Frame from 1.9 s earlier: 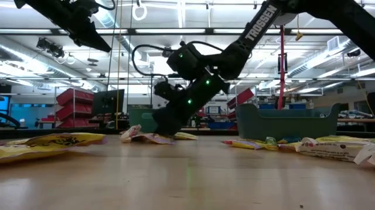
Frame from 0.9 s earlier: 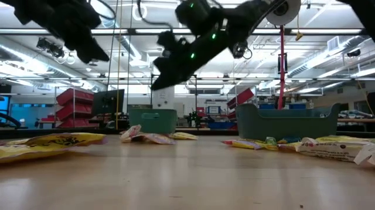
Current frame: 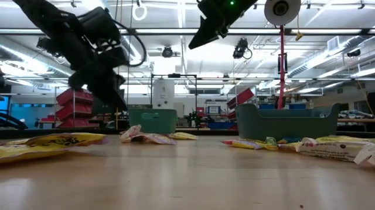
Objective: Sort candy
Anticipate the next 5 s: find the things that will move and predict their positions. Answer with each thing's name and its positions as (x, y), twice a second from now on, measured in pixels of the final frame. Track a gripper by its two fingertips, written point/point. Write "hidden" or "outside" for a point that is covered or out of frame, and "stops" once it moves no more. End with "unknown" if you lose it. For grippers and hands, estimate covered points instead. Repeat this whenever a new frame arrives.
pink and white candy packet: (131, 134) (128, 134) (126, 135) (125, 135) (125, 135) (125, 135) (123, 137) stops
robot's left gripper: (126, 110)/(126, 110) (129, 126)/(128, 126) (131, 130)/(129, 131) (133, 131)/(130, 133) (130, 135)/(126, 138) (128, 136)/(123, 138) (135, 129)/(130, 131) (135, 128)/(131, 131) (135, 137)/(130, 139) (133, 141)/(130, 142) (130, 138)/(129, 138)

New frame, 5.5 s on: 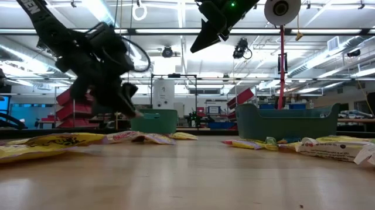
small pale wrapped candy: (138, 114) (146, 109) (153, 104) (156, 109) hidden hidden hidden hidden hidden hidden hidden
robot's left gripper: (136, 114)/(134, 114) (152, 68)/(151, 68) (155, 80)/(155, 80) (152, 108)/(153, 108) (149, 111)/(151, 110) (149, 108)/(151, 107) (147, 81)/(146, 80) (137, 102)/(135, 101) (140, 116)/(140, 116) (141, 127)/(141, 127) (136, 134)/(136, 134)
robot's right gripper: (192, 51)/(192, 51) (194, 54)/(194, 54) (198, 59)/(198, 59) (198, 59)/(198, 59) (198, 59)/(198, 59) (198, 59)/(198, 59) (198, 59)/(198, 59) (194, 55)/(194, 55) stops

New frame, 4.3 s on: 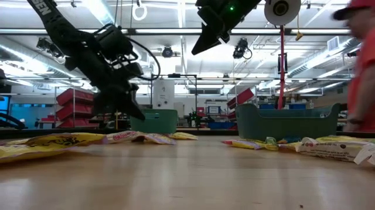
robot's left gripper: (144, 119)/(144, 119) (139, 132)/(139, 132) (135, 135)/(135, 135) (144, 124)/(144, 124) (143, 126)/(143, 126) (141, 136)/(141, 136) (145, 132)/(145, 132) (141, 131)/(139, 132) (139, 134)/(137, 137) (138, 136)/(136, 139) (137, 137)/(137, 138)

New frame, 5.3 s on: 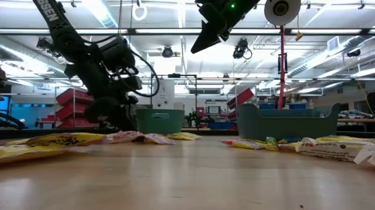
small blue wrapped candy: hidden (147, 105) (152, 81) (158, 93) (156, 99) (158, 100) hidden hidden hidden hidden hidden
robot's left gripper: (136, 134)/(136, 134) (143, 101)/(143, 101) (144, 77)/(144, 77) (155, 92)/(155, 92) (149, 99)/(149, 99) (153, 97)/(153, 97) (154, 103)/(155, 103) (160, 93)/(161, 91) (153, 66)/(154, 64) (141, 64)/(142, 62) (137, 71)/(138, 70)
robot's right gripper: (192, 52)/(192, 52) (192, 52)/(192, 52) (192, 52)/(192, 52) (192, 52)/(192, 52) (192, 52)/(192, 52) (192, 52)/(192, 52) (193, 53)/(193, 53) (185, 57)/(185, 57) (171, 79)/(171, 79) (152, 94)/(153, 94) (149, 106)/(150, 106)

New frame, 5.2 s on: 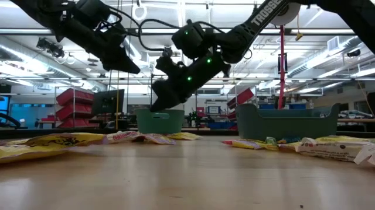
robot's left gripper: (138, 73)/(139, 72) (139, 74)/(140, 72) (128, 88)/(127, 85) (142, 102)/(142, 101) (135, 110)/(136, 111) (127, 117)/(128, 118) (122, 109)/(123, 110) (121, 93)/(123, 94) (125, 89)/(127, 89) stops
robot's right gripper: (152, 111)/(152, 111) (152, 108)/(152, 108) (153, 103)/(153, 103) (182, 116)/(182, 116) (186, 116)/(186, 116) (196, 126)/(196, 126) (161, 124)/(161, 124) (156, 125)/(158, 122) (161, 135)/(163, 132) (155, 137)/(157, 134) (161, 132)/(163, 129)

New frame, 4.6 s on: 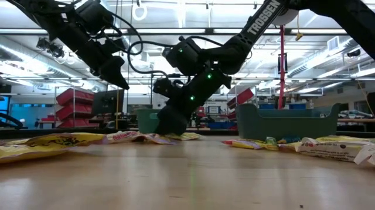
small red wrapped candy: hidden hidden hidden hidden hidden hidden (148, 115) (158, 84) (172, 93) (170, 101) hidden
robot's left gripper: (126, 88)/(128, 89) (126, 88)/(128, 89) (126, 88)/(128, 88) (126, 88)/(128, 88) (126, 88)/(128, 88) (127, 88)/(129, 88) (129, 86)/(131, 87) (129, 86)/(131, 86) (134, 79)/(136, 79) stops
robot's right gripper: (154, 136)/(156, 133) (162, 133)/(164, 130) (161, 135)/(164, 132) (162, 136)/(165, 134) (163, 137)/(163, 136) (157, 137)/(157, 137) (151, 113)/(151, 113) (166, 80)/(166, 80) (176, 90)/(176, 90) (176, 108)/(176, 108) (175, 107)/(176, 108)

